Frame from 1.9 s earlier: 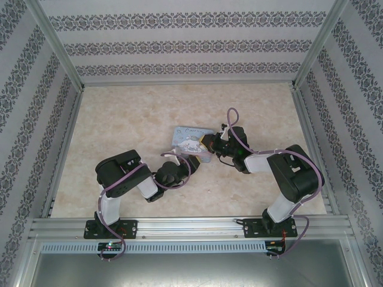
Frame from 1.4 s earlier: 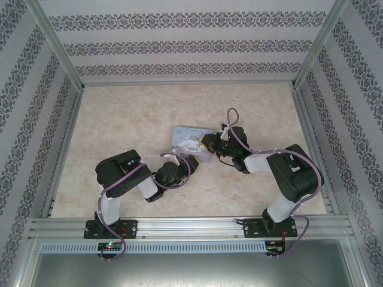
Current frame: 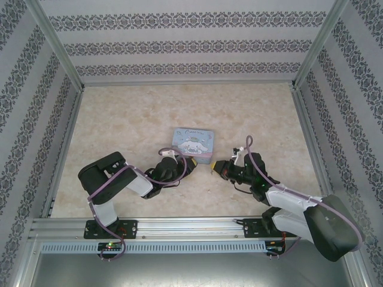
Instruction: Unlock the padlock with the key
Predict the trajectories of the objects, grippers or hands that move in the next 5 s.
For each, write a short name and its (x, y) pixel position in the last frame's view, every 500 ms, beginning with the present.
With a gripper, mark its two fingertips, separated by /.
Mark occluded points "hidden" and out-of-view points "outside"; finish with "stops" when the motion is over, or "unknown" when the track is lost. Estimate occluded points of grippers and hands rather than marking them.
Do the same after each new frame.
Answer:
small teal padlock: hidden hidden hidden (199, 168) (199, 166) (198, 163) (198, 162) stops
small silver key: (211, 169) (211, 173) (210, 177) (207, 176) (205, 175) (206, 170) (206, 167) (204, 165) (203, 164) stops
robot's right gripper: (211, 166)/(211, 166) (214, 178)/(214, 178) (209, 174)/(210, 174) (206, 174)/(206, 174) (205, 173)/(205, 173) (208, 167)/(208, 168) (207, 164)/(207, 164) (204, 162)/(204, 162) stops

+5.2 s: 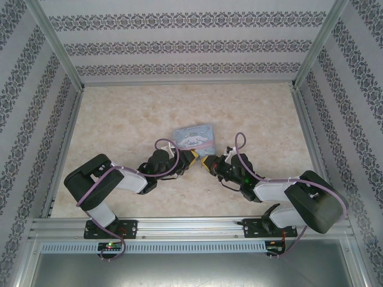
light blue cartoon tin box: (194, 142) (194, 142) (194, 141) (194, 141) (193, 140) (192, 137) (190, 134) (188, 134) (186, 134) stops
small teal padlock: (197, 159) (197, 159) (197, 158) (197, 157) (196, 156) (195, 153) (193, 149) (191, 149) (190, 150) (191, 147) (191, 144)
small silver key: (201, 163) (201, 162) (201, 162) (200, 161) (200, 160) (199, 157) (196, 153) (195, 152) (195, 152) (195, 149) (195, 145)
robot's left gripper: (196, 156)/(197, 155) (196, 156)/(196, 155) (196, 156)/(196, 155) (196, 155)/(196, 154) (195, 154)/(196, 153) (195, 151)/(195, 150) (192, 148)/(192, 147) (191, 149)/(191, 148) (190, 149)/(190, 148) (190, 147)/(190, 146) (191, 144)/(191, 143)
robot's right gripper: (202, 160)/(202, 160) (202, 160)/(202, 160) (202, 159)/(202, 159) (201, 158)/(201, 158) (201, 157)/(201, 157) (201, 153)/(201, 154) (197, 149)/(197, 149) (196, 149)/(196, 150) (195, 150)/(195, 150) (194, 146)/(194, 146) (196, 142)/(196, 143)

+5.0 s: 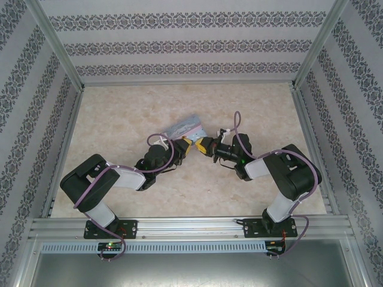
light blue cartoon tin box: (185, 132) (186, 133) (188, 134) (190, 136) stops
small teal padlock: (191, 144) (193, 146) (194, 148) (195, 150) (196, 151) (196, 152) (196, 152) (194, 150) (194, 150) (196, 152) (197, 154)
small silver key: (195, 145) (197, 147) (198, 149) (199, 151) (200, 153) (200, 154) (199, 153) (197, 152) (196, 152) (198, 153) (201, 152)
robot's left gripper: (191, 144)/(191, 143) (193, 146)/(193, 145) (193, 147)/(194, 147) (195, 148)/(196, 147) (195, 152)/(195, 151) (196, 152)/(196, 151) (194, 149)/(194, 148) (192, 148)/(192, 147) (194, 150)/(194, 149) (195, 152)/(195, 151) (197, 154)/(197, 153)
robot's right gripper: (196, 142)/(196, 143) (198, 143)/(198, 144) (198, 145)/(198, 145) (200, 146)/(200, 147) (200, 151)/(200, 152) (200, 151)/(200, 152) (196, 150)/(196, 150) (194, 149)/(194, 149) (198, 150)/(198, 150) (200, 151)/(200, 152) (203, 149)/(203, 149)

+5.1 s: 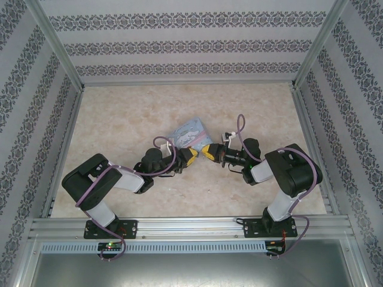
light blue cartoon tin box: (190, 137) (193, 140) (194, 141) (195, 142) (197, 142) (196, 142) (196, 142) (196, 142) stops
small silver key: (202, 152) (206, 157) (207, 158) (210, 161) (214, 164) (211, 163) (207, 162) (205, 161) (204, 159) (202, 156) (201, 155)
robot's right gripper: (203, 149)/(203, 149) (207, 155)/(207, 155) (209, 155)/(209, 155) (210, 156)/(210, 156) (214, 160)/(214, 160) (208, 158)/(208, 159) (207, 156)/(207, 157) (205, 157)/(205, 157) (204, 156)/(204, 156) (203, 153)/(203, 154) (203, 152)/(203, 152)

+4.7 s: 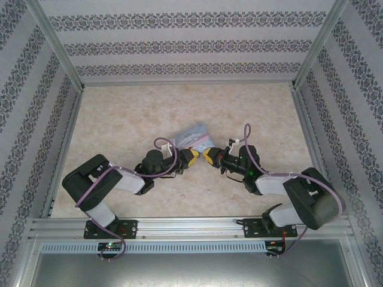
light blue cartoon tin box: (194, 140) (193, 139) (191, 138) (186, 138) (188, 140) (192, 142) (196, 144) (199, 146) stops
small teal padlock: (199, 156) (198, 155) (197, 155) (194, 156) (196, 159) (198, 161) (200, 163) stops
small silver key: (202, 155) (200, 155) (199, 155) (197, 156) (198, 159) (200, 162) (203, 165) (204, 166) hidden hidden hidden
robot's left gripper: (197, 155)/(198, 154) (197, 155)/(197, 154) (196, 154)/(197, 154) (192, 155)/(193, 154) (195, 159)/(195, 159) (196, 161)/(197, 160) (199, 161)/(199, 161) stops
robot's right gripper: (204, 152)/(204, 153) (201, 152)/(201, 152) (200, 152)/(200, 152) (196, 151)/(196, 152) (201, 150)/(201, 158) (208, 154)/(211, 163) (208, 163)/(212, 167) (208, 167)/(215, 165) (206, 173)/(214, 168) (202, 170)/(209, 164) (202, 167)/(206, 164)

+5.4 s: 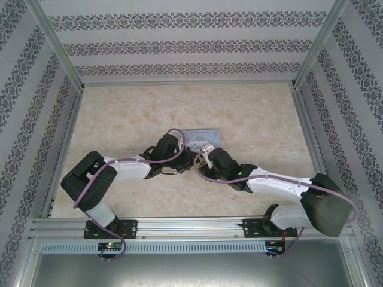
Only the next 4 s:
robot's left gripper: (201, 162)/(202, 161) (196, 168)/(201, 165) (192, 165)/(201, 159) (178, 154)/(192, 148) (171, 146)/(187, 140) stops
robot's right gripper: (201, 168)/(209, 163) (215, 162)/(227, 160) (208, 168)/(219, 169) (199, 164)/(210, 166) (197, 152)/(207, 154) (205, 163)/(211, 163) (203, 166)/(208, 166) (200, 164)/(205, 164) (199, 164)/(200, 164)

